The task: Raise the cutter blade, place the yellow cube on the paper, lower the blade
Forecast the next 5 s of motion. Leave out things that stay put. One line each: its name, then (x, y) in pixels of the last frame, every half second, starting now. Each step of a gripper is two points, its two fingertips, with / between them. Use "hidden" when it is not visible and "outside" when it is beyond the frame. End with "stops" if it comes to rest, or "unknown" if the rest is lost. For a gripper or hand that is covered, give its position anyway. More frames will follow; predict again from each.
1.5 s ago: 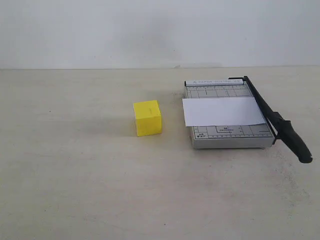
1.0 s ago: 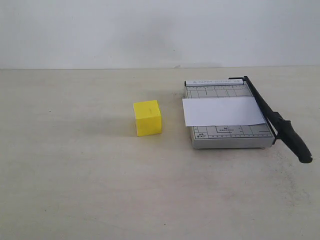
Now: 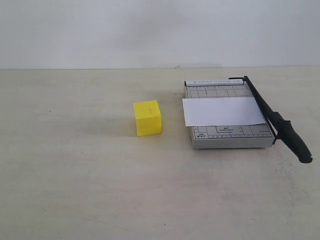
black cutter blade arm: (281, 124) (281, 124) (281, 124) (281, 124) (281, 124) (283, 119) (287, 98) (288, 94) stops
robot's right gripper: outside outside outside (300, 136)/outside (293, 149)/outside (298, 147)/(309, 147) (307, 103)/(318, 103) (308, 92)/(319, 92) (306, 94)/(319, 93) outside outside

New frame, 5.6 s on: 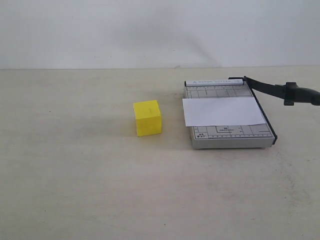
white paper sheet: (222, 112) (222, 112) (222, 112) (222, 112) (222, 112) (222, 112) (222, 112) (222, 112) (223, 111) (228, 109) (236, 109)
robot's left gripper: outside outside outside (41, 4)/(42, 3) (43, 32)/(46, 31) (114, 85)/(115, 86) (202, 87)/(204, 89) (235, 91)/(237, 92) (226, 116)/(228, 116) (234, 117)/(236, 118) (241, 115)/(243, 116)

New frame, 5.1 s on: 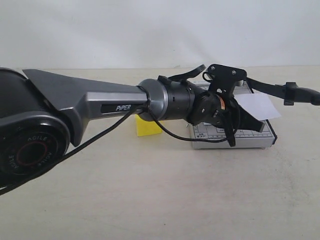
yellow cube: (147, 118) (147, 118) (147, 118) (147, 118) (147, 118) (147, 118) (147, 118) (147, 118) (149, 119) (168, 112) (190, 104)
robot's left gripper: (244, 117)/(246, 117) (250, 115)/(252, 116) (247, 110)/(249, 111) (249, 80)/(251, 80) (160, 112)/(163, 112) (131, 110)/(137, 111) (137, 109)/(184, 111) (142, 100)/(182, 102) (149, 101)/(181, 106) (141, 77)/(165, 85) (213, 73)/(240, 92)

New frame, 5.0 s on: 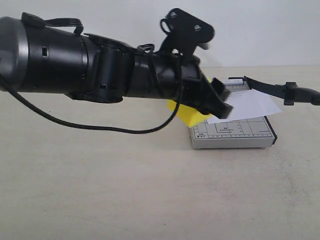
yellow cube: (190, 104) (227, 90) (232, 97) (229, 101) (228, 101) (230, 101) stops
robot's left gripper: (213, 73)/(240, 92) (251, 59)/(278, 77) (249, 71)/(274, 83) (241, 77)/(264, 91) (237, 71)/(273, 92) outside (226, 58)/(229, 57) (104, 38)/(106, 39) outside outside outside

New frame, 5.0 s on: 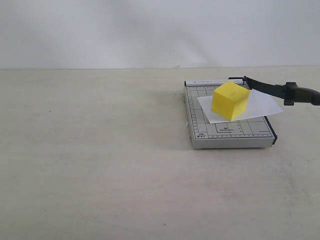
black cutter blade arm: (288, 92) (288, 92) (288, 92) (288, 92) (288, 92) (287, 99) (283, 115) (281, 124) (281, 128) stops
robot's right gripper: outside outside outside (300, 65)/(309, 63) (296, 74)/(319, 73) (297, 92)/(311, 92) (295, 109)/(307, 109) (285, 152)/(297, 152) (277, 175)/(304, 177) (311, 133)/(316, 133) outside

